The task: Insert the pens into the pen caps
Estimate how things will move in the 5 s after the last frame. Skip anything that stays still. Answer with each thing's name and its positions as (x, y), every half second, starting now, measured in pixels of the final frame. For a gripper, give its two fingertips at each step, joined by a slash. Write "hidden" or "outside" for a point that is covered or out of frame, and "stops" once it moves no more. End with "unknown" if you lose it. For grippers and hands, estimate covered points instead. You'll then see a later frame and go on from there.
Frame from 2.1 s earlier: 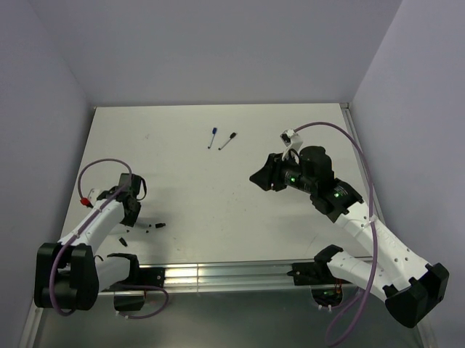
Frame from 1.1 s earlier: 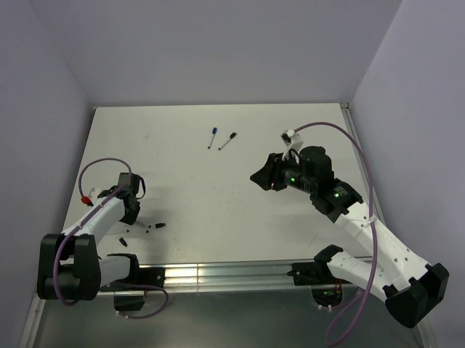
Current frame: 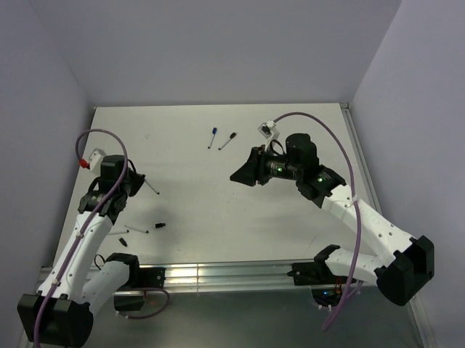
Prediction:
white pen with black end: (150, 185) (187, 169) (202, 165) (212, 162) (216, 161) (218, 163) (224, 166) (231, 174) (234, 181) stops
robot's left gripper: (141, 176)/(141, 176) (181, 157)/(181, 157) (198, 153)/(198, 153) (206, 150)/(206, 150) (211, 149)/(211, 149) (212, 150)/(212, 150) (200, 155)/(209, 148) (163, 189)/(169, 180) (155, 224)/(160, 214) (153, 228)/(158, 217) (155, 222)/(158, 209)
robot's right gripper: (230, 178)/(236, 175) (209, 173)/(214, 171) (206, 173)/(210, 171) (204, 173)/(209, 171) (207, 172)/(209, 171) (209, 171)/(210, 171) (214, 172)/(214, 172) (224, 186)/(225, 186) (224, 191)/(225, 191) stops

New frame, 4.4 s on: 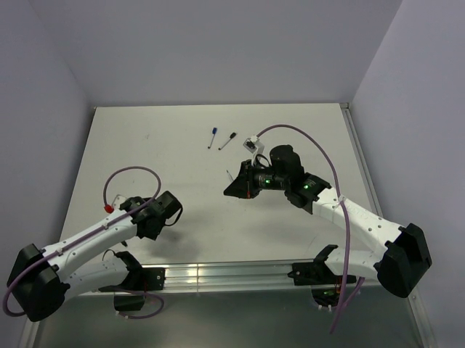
robot's left gripper: (153, 229)/(158, 218) (154, 222)/(157, 209) (155, 227)/(158, 215) (155, 225)/(157, 215) (154, 224)/(156, 217) (155, 222)/(159, 215) (156, 221)/(161, 216) (157, 220)/(161, 215) (157, 220)/(163, 214) (157, 220)/(166, 213) (158, 220)/(167, 215)

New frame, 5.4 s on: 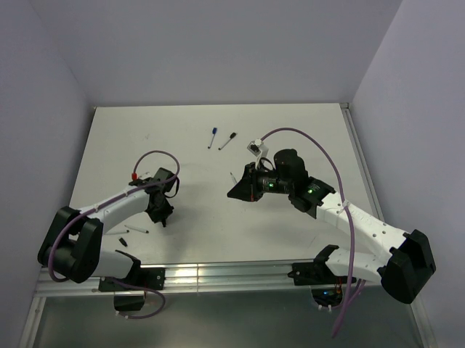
white pen with black end: (237, 184) (237, 184) (235, 186) (227, 172) (216, 157) stops
black pen cap: (163, 223) (165, 223) (178, 198) (192, 144) (200, 133) (199, 132) (201, 134) (204, 135) (206, 137) (207, 140) (209, 144)
robot's left gripper: (160, 220)/(165, 217) (162, 219)/(164, 218) (174, 195)/(177, 193) (190, 134)/(192, 133) (196, 126)/(197, 125) (196, 125)/(197, 124) (199, 126)/(199, 125) (200, 127)/(201, 127) (204, 130)/(204, 129) (204, 131)/(205, 131) (206, 137)/(207, 136)
robot's right gripper: (228, 194)/(229, 193) (228, 194)/(229, 193) (227, 196)/(228, 195) (218, 184)/(219, 184) (205, 168)/(205, 168) (201, 168)/(201, 168) (201, 166)/(201, 166) (201, 167)/(202, 166) stops

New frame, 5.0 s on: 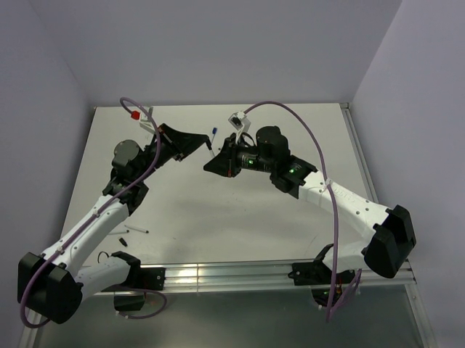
white pen with black end: (214, 157) (219, 158) (224, 163) (228, 169) (231, 175) (234, 179) (237, 183) (231, 170) (222, 154) (200, 138) (200, 141)
black pen cap: (209, 144) (215, 144) (220, 151) (224, 156) (228, 163) (231, 167) (235, 171) (229, 156) (220, 139) (200, 125) (201, 129)
robot's left gripper: (206, 137)/(207, 136) (213, 137)/(213, 137) (218, 144)/(219, 144) (225, 150)/(226, 151) (228, 157)/(229, 159) (233, 161)/(233, 163) (236, 166)/(237, 168) (235, 154)/(237, 155) (215, 126)/(218, 126) (200, 121)/(202, 121) (198, 126)/(200, 126)
robot's right gripper: (205, 166)/(206, 166) (210, 167)/(211, 166) (214, 173)/(214, 172) (217, 179)/(217, 178) (219, 185)/(219, 184) (222, 190)/(221, 189) (226, 196)/(226, 195) (220, 178)/(221, 174) (234, 167)/(242, 163) (248, 164)/(258, 162) (249, 164)/(258, 162)

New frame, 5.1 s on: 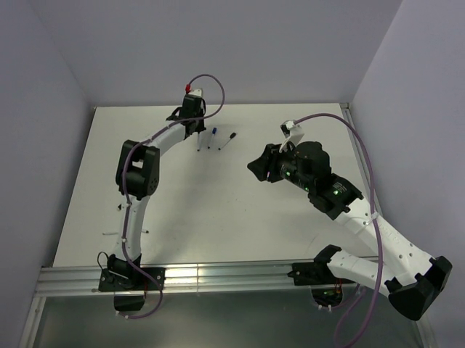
white pen with black end: (137, 229) (137, 229) (137, 229) (137, 229) (137, 229) (137, 229) (137, 229) (137, 229) (137, 229) (144, 221) (174, 188)
robot's left gripper: (198, 126)/(201, 126) (193, 129)/(200, 129) (148, 132)/(155, 127) (118, 202)/(122, 194) (126, 227)/(129, 221) (130, 227)/(133, 220) (130, 229)/(133, 221) (131, 231)/(135, 224) (132, 231)/(134, 225) (133, 227)/(133, 227) (150, 171)/(150, 171)
robot's right gripper: (249, 164)/(258, 162) (248, 166)/(258, 164) (246, 183)/(254, 181) (245, 186)/(253, 184) (246, 186)/(254, 183) (246, 186)/(253, 184) (246, 187)/(253, 185) (246, 187)/(253, 185) (246, 187)/(254, 184) (246, 187)/(254, 184) (237, 188)/(244, 185)

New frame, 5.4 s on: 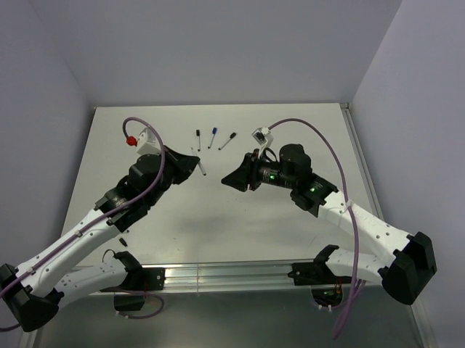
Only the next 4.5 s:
white pen with black end: (198, 161) (209, 163) (219, 165) (223, 165) (225, 164) (231, 173) (237, 184) (237, 191) (233, 195) (232, 195)
robot's left gripper: (196, 158)/(196, 158) (212, 161)/(212, 161) (218, 161)/(218, 161) (224, 161)/(224, 161) (226, 162)/(226, 162) (222, 165)/(226, 164) (170, 184)/(175, 177) (127, 192)/(130, 185) (111, 196)/(113, 188) (116, 204)/(116, 196)
robot's right gripper: (222, 180)/(228, 177) (218, 173)/(223, 169) (216, 173)/(222, 169) (217, 174)/(221, 172) (218, 174)/(220, 173) (221, 175)/(222, 175) (232, 192)/(233, 192) (230, 202)/(231, 201) (226, 207)/(226, 206) (226, 206)/(226, 206)

